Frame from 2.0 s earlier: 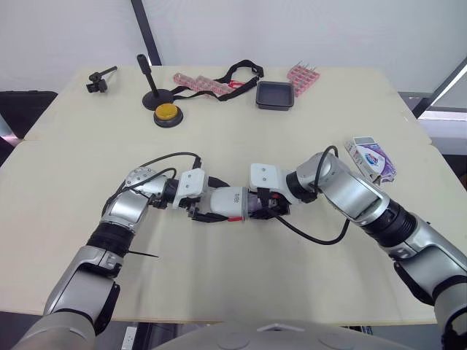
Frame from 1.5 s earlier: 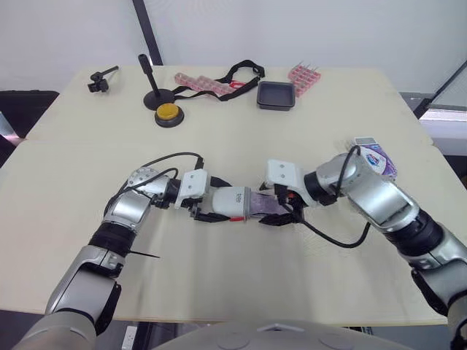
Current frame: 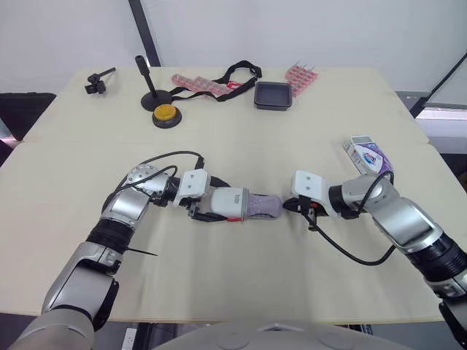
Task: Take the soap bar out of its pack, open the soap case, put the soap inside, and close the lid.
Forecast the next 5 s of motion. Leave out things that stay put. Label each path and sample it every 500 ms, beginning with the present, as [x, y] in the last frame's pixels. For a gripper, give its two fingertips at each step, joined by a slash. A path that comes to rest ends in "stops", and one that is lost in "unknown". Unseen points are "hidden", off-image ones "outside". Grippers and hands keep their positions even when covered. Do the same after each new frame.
purple soap bar: [263, 206] [252, 205] [243, 203] [243, 206] [256, 201] [262, 197] stops
grey soap case with red latch: [230, 203] [230, 203] [235, 203] [237, 207] [249, 203] [255, 198] stops
left gripper: [233, 188]/[229, 218] [234, 188]/[230, 217] [238, 187]/[233, 217] [238, 191]/[236, 222] [249, 187]/[249, 220] [255, 181]/[256, 217] stops
right gripper: [283, 203]/[282, 206] [272, 203]/[271, 206] [263, 201]/[262, 204] [280, 198]/[280, 201] [296, 209]/[290, 222] [285, 200]/[276, 211] [272, 190]/[261, 199] [269, 189]/[256, 199] [269, 189]/[256, 199] [269, 191]/[256, 202] [265, 195]/[256, 204]

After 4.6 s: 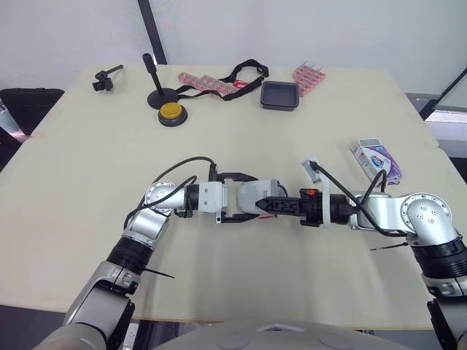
purple soap bar: [263, 196] [262, 196] [261, 198] [270, 200] [283, 195] [283, 194] [278, 195] [276, 195] stops
grey soap case with red latch: [258, 197] [256, 197] [256, 199] [264, 202] [278, 197] [279, 196] [276, 197] [275, 197] stops
left gripper: [260, 180]/[260, 215] [258, 179]/[259, 215] [258, 179]/[259, 219] [251, 179]/[250, 217] [254, 175]/[257, 206] [263, 176]/[267, 208] [273, 180]/[277, 215] [278, 181]/[281, 214] [279, 184]/[283, 210] [280, 186]/[284, 209] [278, 188]/[281, 211]
right gripper: [267, 192]/[255, 203] [265, 196]/[256, 205] [263, 201]/[257, 208] [270, 204]/[264, 211] [284, 194]/[281, 210] [286, 191]/[284, 210] [285, 189]/[283, 209] [284, 189]/[282, 210] [283, 189]/[282, 211] [283, 190]/[282, 212] [284, 187]/[282, 219]

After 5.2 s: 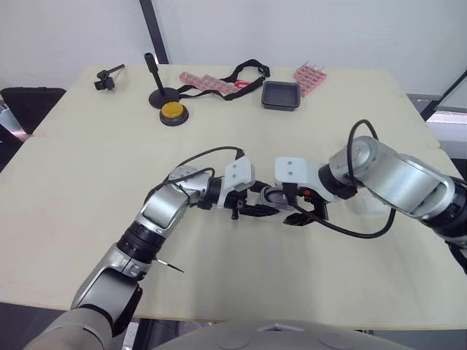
purple soap bar: [277, 200] [269, 201] [268, 204] [268, 205] [269, 205] [270, 206] [270, 206] [271, 206] [271, 206] [271, 204] [273, 199]
translucent white soap case lid: [368, 202] hidden [368, 202] [368, 202] [368, 202] [368, 202] [368, 202] [368, 202] [367, 202] [363, 193] [338, 178]
right gripper: [285, 184]/[282, 222] [293, 195]/[287, 227] [328, 186]/[312, 214] [348, 183]/[338, 212] [365, 182]/[363, 213] [382, 181]/[388, 214] [364, 183]/[374, 216] [358, 186]/[371, 217] [355, 187]/[368, 216] [354, 183]/[361, 203] [329, 168]/[335, 189]

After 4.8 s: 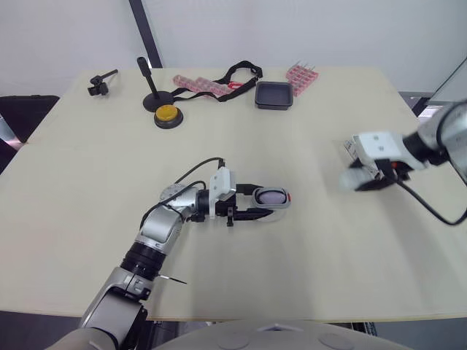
purple soap bar: [271, 202] [275, 195] [277, 192] [277, 193] [277, 193] [277, 193] hidden hidden hidden hidden hidden
grey soap case with red latch: [271, 203] [275, 197] stops
translucent white soap case lid: [358, 179] [308, 177] [283, 179] [280, 182] stops
left gripper: [270, 190]/[274, 211] [275, 183]/[280, 204] stops
right gripper: [348, 169]/[355, 190] [301, 167]/[307, 188] [277, 171]/[282, 191] [274, 174]/[278, 194] [272, 175]/[277, 195] [272, 175]/[276, 196] [273, 173]/[277, 199] [273, 170]/[279, 201] [277, 169]/[282, 203] [281, 169]/[286, 205] [305, 173]/[306, 204]

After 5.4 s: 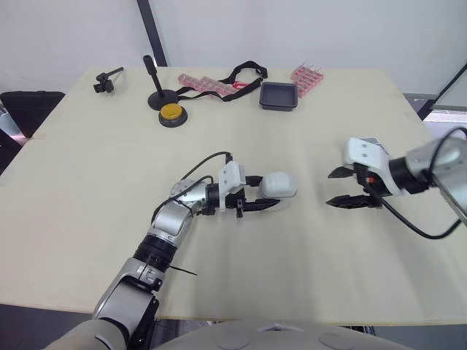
grey soap case with red latch: [277, 195] [276, 194] [275, 194] [274, 194] [274, 194] [274, 194] [274, 194] [274, 194] [271, 194] [267, 195] [264, 200]
translucent white soap case lid: [279, 184] [277, 184] [276, 184] [275, 183] [276, 183] [275, 183] [275, 183] [275, 183] [272, 182] [268, 180] [265, 182]
left gripper: [276, 181]/[281, 201] [275, 181]/[280, 201] [274, 180]/[278, 200] [274, 180]/[278, 200] [274, 180]/[278, 200] [274, 180]/[278, 200] [274, 180]/[278, 200] [274, 180]/[278, 200] [271, 180]/[275, 198] [268, 180]/[272, 196] [266, 185]/[270, 199]
right gripper: [328, 177]/[325, 203] [314, 178]/[313, 193] [301, 178]/[300, 183] [294, 183]/[294, 185] [295, 180]/[294, 182] [286, 175]/[286, 177] [278, 173]/[277, 175] [275, 173]/[275, 176] [285, 175]/[283, 188] [301, 178]/[296, 206] [311, 181]/[304, 219]

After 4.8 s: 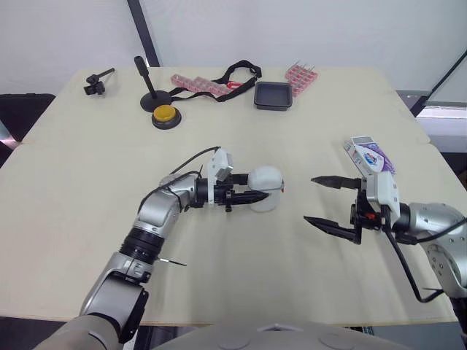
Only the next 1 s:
grey soap case with red latch: [265, 195] [263, 207] [261, 219]
translucent white soap case lid: [266, 179] [264, 187] [262, 196]
left gripper: [266, 179]/[270, 195] [266, 192]/[270, 205] [266, 206]/[271, 215]

